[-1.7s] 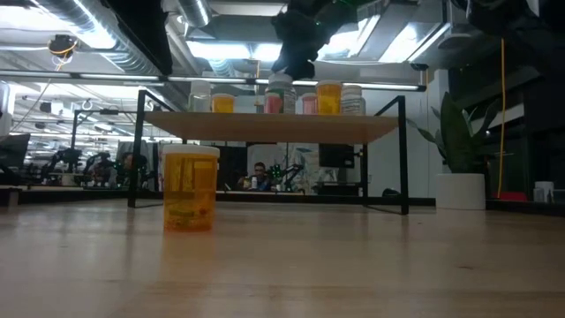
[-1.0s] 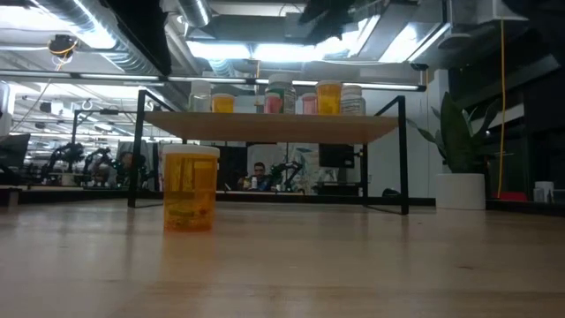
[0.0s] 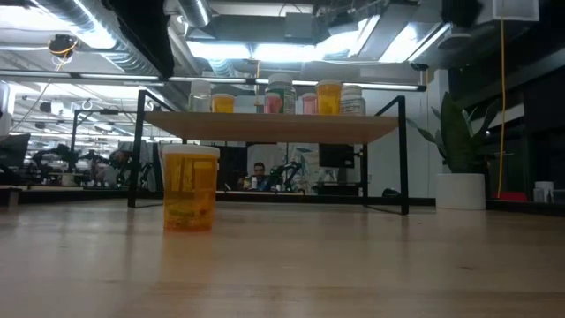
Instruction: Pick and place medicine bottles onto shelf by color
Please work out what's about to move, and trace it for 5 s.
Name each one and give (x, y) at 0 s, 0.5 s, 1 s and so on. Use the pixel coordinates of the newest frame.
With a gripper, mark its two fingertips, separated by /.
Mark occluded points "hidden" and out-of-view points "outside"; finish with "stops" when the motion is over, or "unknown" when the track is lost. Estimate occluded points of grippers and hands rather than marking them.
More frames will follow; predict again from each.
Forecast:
slim pink pill bottle: hidden hidden hidden hidden hidden hidden hidden hidden (230, 106) (245, 81) (249, 87)
robot's left gripper: (172, 76)/(171, 68) (184, 83)/(183, 77) (196, 82)/(199, 74) (200, 131)/(203, 130) (207, 158)/(210, 161) (210, 164)/(214, 168) (208, 172)/(212, 177) (208, 174)/(209, 177) (226, 111)/(228, 110) (246, 60)/(247, 57) (252, 80)/(254, 79)
robot's right gripper: outside/(447, 20) (446, 57)/(436, 85) (453, 63)/(432, 84) (434, 105)/(428, 118) (433, 106)/(425, 122) (433, 104)/(425, 121) (433, 104)/(425, 122) (433, 104)/(425, 122) (436, 113)/(430, 128) (437, 124)/(438, 137) (436, 123)/(438, 137)

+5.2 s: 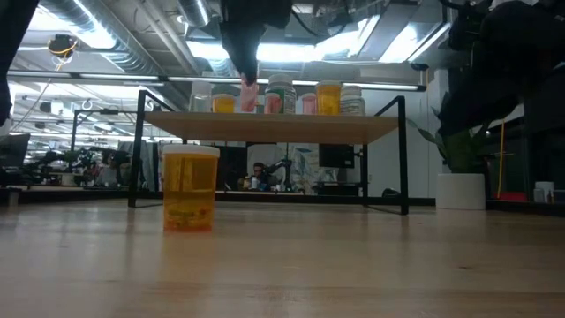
orange pill bottle with white cap: (190, 188) (190, 188) (190, 188) (190, 188) (190, 188) (190, 188) (190, 188) (190, 188) (190, 188) (195, 170) (263, 28)
robot's left gripper: (251, 84)/(253, 83) (252, 87)/(254, 84) (272, 47)/(277, 39) outside (185, 42)/(181, 15) (189, 115)/(187, 95) (197, 144)/(188, 135) (198, 162)/(191, 161) (199, 182)/(193, 187) (196, 173)/(196, 170) (260, 45)/(264, 29)

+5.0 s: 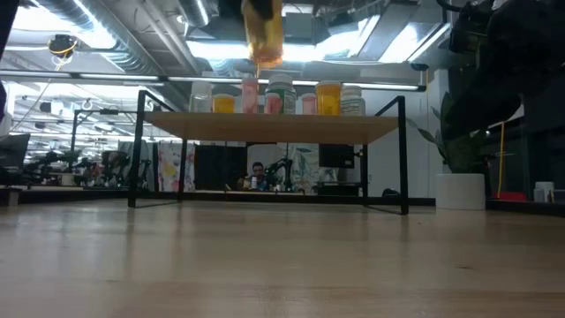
orange pill bottle with white cap: (263, 28) (227, 24) (215, 50) (208, 55) (182, 73) (186, 99) (190, 104) stops
robot's left gripper: (260, 45)/(264, 29) (231, 29)/(237, 22) (215, 54)/(222, 48) (210, 56)/(215, 49) (180, 78)/(186, 74) (186, 104)/(192, 100) (189, 108)/(197, 104) (201, 103)/(210, 98) (197, 41)/(210, 28) (155, 11)/outside (169, 46)/(158, 20)

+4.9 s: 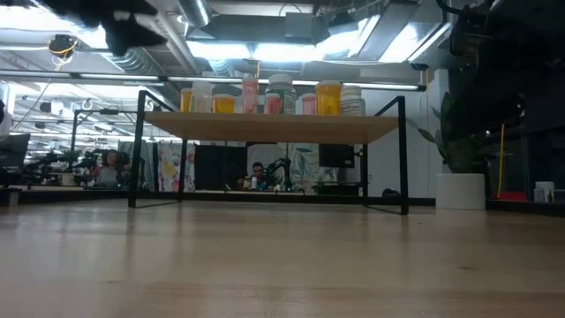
robot's left gripper: (167, 37)/(159, 11) (164, 67)/(143, 42) (152, 86)/(128, 63) (146, 109)/(121, 90) stops
robot's right gripper: (444, 125)/(445, 143) (443, 125)/(444, 142) (443, 125)/(444, 142) (433, 122)/(435, 132) (467, 86)/(462, 102) (441, 67)/(423, 92) (424, 50)/(409, 72) (437, 80)/(419, 100) (453, 102)/(433, 118) (464, 95)/(442, 112) (465, 83)/(444, 103)

